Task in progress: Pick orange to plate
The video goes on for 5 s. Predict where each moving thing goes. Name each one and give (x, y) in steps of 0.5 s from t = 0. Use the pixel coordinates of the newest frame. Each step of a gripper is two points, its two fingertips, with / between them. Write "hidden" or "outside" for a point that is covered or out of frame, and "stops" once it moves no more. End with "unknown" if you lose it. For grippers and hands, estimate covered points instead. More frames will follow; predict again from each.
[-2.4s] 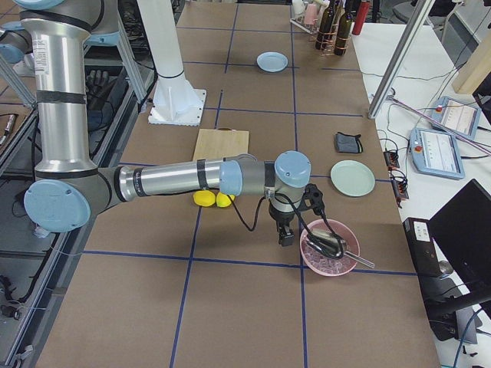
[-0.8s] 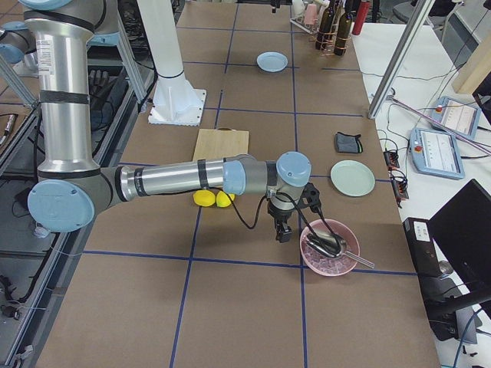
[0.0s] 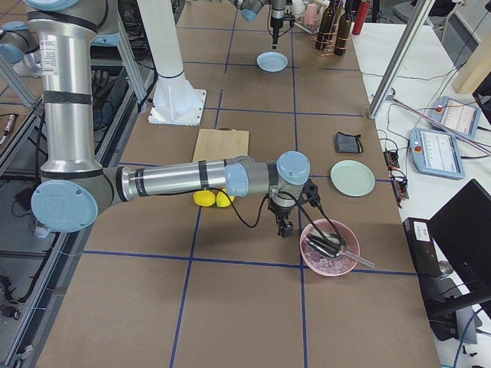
light blue plate: (272, 61) (274, 64) (275, 66) (277, 68) (273, 83) (268, 100) (266, 107) stops
robot's left gripper: (272, 45)/(272, 52) (272, 51)/(272, 58) (272, 57)/(271, 58) (273, 59)/(273, 59) (266, 83)/(266, 83) (262, 98)/(262, 98) (262, 99)/(262, 99) (262, 90)/(263, 93) (262, 87)/(263, 89) stops
robot's right gripper: (271, 209)/(281, 232) (272, 209)/(282, 232) (272, 207)/(282, 230) (275, 203)/(285, 226) (276, 201)/(286, 223) (276, 201)/(286, 223) (277, 199)/(287, 221) (279, 184)/(287, 205) (278, 164)/(281, 184) (278, 157)/(279, 174) (276, 161)/(277, 178)

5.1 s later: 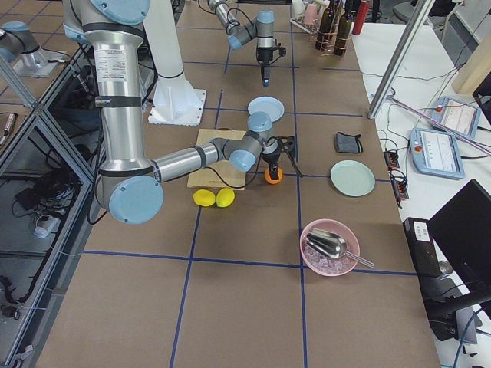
orange fruit: (273, 176) (274, 173) (275, 170) (276, 167) (272, 138) (268, 105) (267, 104) (266, 106) stops
robot's left gripper: (263, 86)/(264, 88) (263, 86)/(265, 88) (263, 85)/(265, 87) (263, 84)/(265, 86) (264, 74)/(266, 74) (269, 65)/(271, 65) (270, 63)/(272, 63) (270, 63)/(272, 63) (270, 63)/(272, 63) (271, 61)/(273, 60) (274, 54)/(273, 55)
robot's right gripper: (276, 162)/(277, 179) (274, 164)/(274, 181) (271, 168)/(272, 184) (272, 166)/(273, 179) (275, 127)/(274, 141) (267, 99)/(265, 111) (266, 101)/(264, 112) (264, 104)/(262, 115) (263, 103)/(261, 115) (258, 97)/(256, 111) (266, 111)/(265, 129)

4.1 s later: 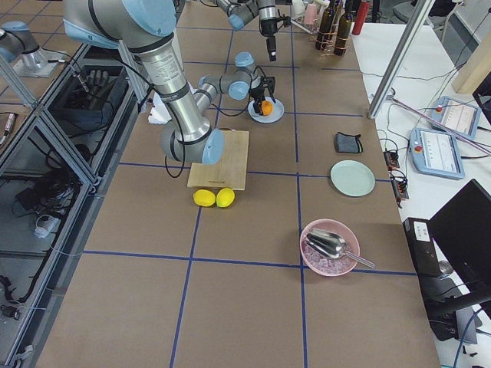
robot's left gripper: (270, 63)/(272, 62) (271, 60)/(273, 60) (276, 49)/(275, 50) (284, 16)/(279, 21) outside outside stops
robot's right gripper: (263, 101)/(261, 114) (257, 97)/(255, 112) (271, 119)/(271, 138) (282, 181)/(288, 203) (273, 222)/(284, 247) (276, 215)/(286, 242) (274, 216)/(283, 243) (274, 217)/(283, 244) (277, 216)/(285, 243) (281, 218)/(290, 244) (282, 215)/(291, 242)

